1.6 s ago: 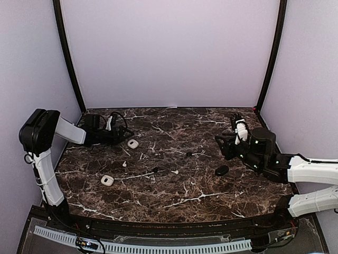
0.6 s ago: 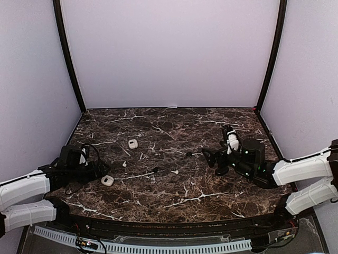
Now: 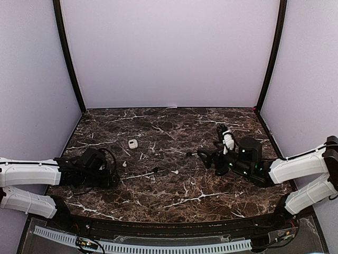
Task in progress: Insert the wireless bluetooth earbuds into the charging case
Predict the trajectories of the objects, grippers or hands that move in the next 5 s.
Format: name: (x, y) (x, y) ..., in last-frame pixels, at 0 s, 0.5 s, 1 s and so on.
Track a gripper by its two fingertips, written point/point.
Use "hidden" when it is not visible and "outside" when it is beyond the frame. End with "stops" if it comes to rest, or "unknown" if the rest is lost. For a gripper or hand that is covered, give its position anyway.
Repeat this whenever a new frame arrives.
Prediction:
white earbud charging case: hidden hidden hidden hidden hidden (143, 168) (150, 172) (151, 173) (153, 174) stops
left gripper: (119, 178)/(116, 185) (118, 178)/(115, 186) (116, 177)/(115, 187) (117, 177)/(115, 186) (126, 172)/(125, 180) (143, 164)/(147, 175) (149, 166)/(152, 179) (149, 167)/(153, 181) (149, 168)/(153, 182) (149, 169)/(153, 183) (152, 168)/(156, 185)
right gripper: (198, 151)/(208, 168) (196, 152)/(207, 168) (195, 152)/(206, 168) (193, 153)/(205, 168) (184, 153)/(196, 165) (169, 156)/(174, 160) (155, 169)/(158, 173) (156, 170)/(159, 174) (162, 172)/(164, 176) (157, 172)/(159, 175) (158, 173)/(159, 176)

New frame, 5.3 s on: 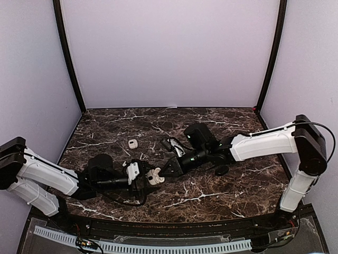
white earbud charging case: (155, 177) (163, 171) (158, 168) (154, 171) (155, 173) (154, 173) (153, 174) (153, 173) (153, 168) (142, 156) (140, 155)
left gripper: (154, 167)/(159, 187) (154, 170)/(156, 188) (152, 172)/(154, 188) (150, 171)/(154, 184) (150, 172)/(155, 184) (150, 172)/(154, 186) (149, 173)/(154, 185) (149, 172)/(155, 181) (149, 169)/(155, 177) (139, 159)/(145, 165) (138, 157)/(144, 163)
right gripper: (158, 173)/(160, 176) (166, 167)/(168, 169) (162, 164)/(164, 167) (158, 166)/(160, 169) (158, 167)/(160, 170) (158, 167)/(160, 170) (156, 168)/(158, 171) (156, 168)/(159, 171) (163, 164)/(166, 169) (186, 181)/(189, 184) (184, 181)/(188, 185)

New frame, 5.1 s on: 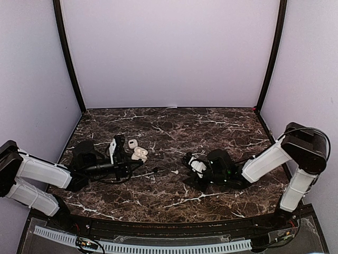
white earbud charging case: (140, 155) (140, 155) (141, 157) (141, 158) (141, 161) (142, 171) (145, 179) (146, 180) (146, 181) (146, 182) (146, 184)
white earbud: (175, 172) (175, 172) (175, 172) (175, 172) (177, 172) (173, 175) (166, 181) (156, 179) (155, 183) (160, 194) (165, 191)
left gripper: (138, 157)/(144, 163) (138, 158)/(144, 163) (138, 159)/(144, 165) (139, 160)/(145, 166) (138, 164)/(144, 170) (140, 172)/(145, 179) (143, 178)/(147, 185) (144, 179)/(148, 186) (144, 180)/(148, 187) (144, 181)/(148, 188) (144, 183)/(148, 192)
right gripper: (183, 181)/(187, 185) (178, 173)/(178, 178) (176, 171)/(175, 175) (176, 171)/(175, 175) (178, 172)/(177, 175) (175, 174)/(174, 177) (167, 180)/(167, 184) (156, 179)/(156, 182) (155, 182)/(155, 185) (162, 193)/(161, 197) (167, 189)/(167, 193)

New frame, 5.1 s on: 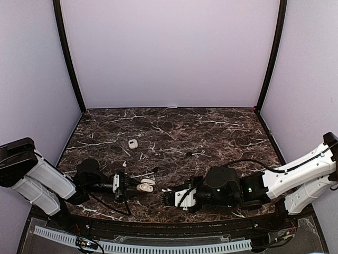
right gripper: (168, 188)/(169, 192) (168, 188)/(169, 192) (165, 190)/(166, 195) (161, 191)/(162, 195) (150, 185)/(150, 189) (149, 185)/(150, 188) (149, 185)/(149, 188) (148, 185)/(149, 188) (147, 187)/(148, 190) (146, 188)/(147, 191) (145, 190)/(146, 193)

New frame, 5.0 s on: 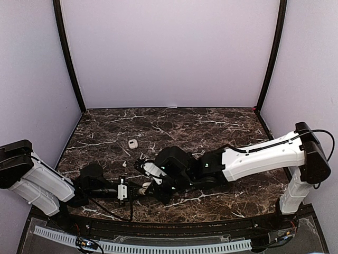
white earbud charging case: (146, 188) (146, 188) (143, 185) (134, 174) (120, 149) (111, 144) (107, 144) (106, 144) (109, 146) (118, 153) (131, 166)
white earbud: hidden hidden hidden (131, 175) (117, 150) (109, 145) (105, 145) (104, 145) (107, 147) (116, 153) (128, 167)
left gripper: (145, 187)/(148, 196) (145, 186)/(148, 195) (142, 184)/(146, 192) (132, 174)/(138, 181) (118, 152)/(126, 157) (111, 149)/(117, 151) (107, 149)/(113, 150) (106, 149)/(112, 150) (109, 150)/(116, 152) (117, 156)/(124, 159) (128, 167)/(134, 174)
right gripper: (145, 190)/(146, 193) (141, 192)/(142, 195) (144, 189)/(145, 192) (152, 184)/(153, 187) (149, 185)/(152, 189) (131, 181)/(135, 186) (122, 174)/(126, 180) (124, 171)/(126, 175) (133, 170)/(135, 173) (142, 168)/(144, 171) (146, 172)/(147, 175)

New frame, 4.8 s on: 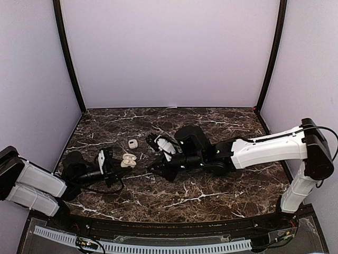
white earbud charging case: (128, 161) (135, 175) stops
white earbud: (126, 161) (131, 176) (132, 179) (132, 179) (132, 179) (132, 179) (133, 179) stops
left gripper: (126, 163)/(133, 169) (132, 174)/(137, 182) (132, 176)/(137, 185) stops
right gripper: (147, 167)/(148, 170) (146, 180)/(146, 183) (145, 180)/(146, 183) (143, 179)/(143, 182) (142, 180)/(143, 182) (141, 179)/(142, 182) (141, 178)/(142, 181) stops

